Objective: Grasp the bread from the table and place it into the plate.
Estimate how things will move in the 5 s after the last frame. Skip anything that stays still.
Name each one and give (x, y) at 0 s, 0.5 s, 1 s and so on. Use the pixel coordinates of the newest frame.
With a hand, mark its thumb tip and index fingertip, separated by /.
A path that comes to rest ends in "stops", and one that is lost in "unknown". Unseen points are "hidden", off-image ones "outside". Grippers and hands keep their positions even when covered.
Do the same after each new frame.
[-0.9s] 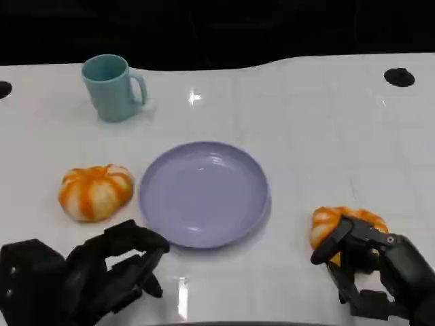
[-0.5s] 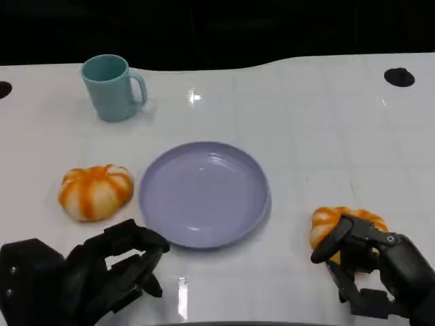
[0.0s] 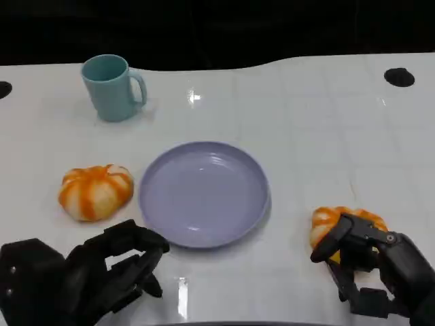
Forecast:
orange-striped bread bun: (349, 238) (349, 238) (349, 238) (349, 238) (349, 238) (342, 234) (336, 222) (320, 202) (285, 188) (250, 175) (229, 176)
left robot hand: (160, 252)/(167, 249) (160, 251)/(167, 248) (160, 251)/(167, 247) (162, 251)/(170, 247) (164, 249)/(173, 246) (166, 251)/(174, 247) (167, 252)/(175, 248) (168, 253)/(175, 249) (169, 253)/(176, 249) (170, 253)/(178, 249) (172, 255)/(181, 251)
right robot hand: (329, 261)/(313, 259) (323, 268)/(302, 251) (340, 282)/(313, 211) (353, 279)/(322, 202) (351, 275)/(317, 206) (340, 259)/(311, 206) (329, 244)/(307, 203) (310, 230)/(292, 195) (276, 217)/(259, 183) (241, 204)/(225, 171) (224, 204)/(199, 164)

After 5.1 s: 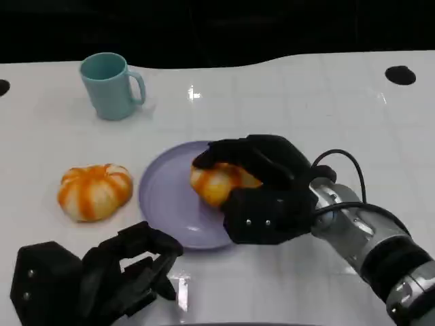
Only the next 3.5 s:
orange-striped bread bun: (226, 178) (221, 200) stops
right robot hand: (223, 206)/(195, 164) (221, 209)/(200, 158) (241, 214)/(216, 152) (278, 234)/(258, 203) (315, 253)/(299, 255) (322, 260)/(306, 260) (329, 266)/(313, 265) (330, 268)/(314, 266)

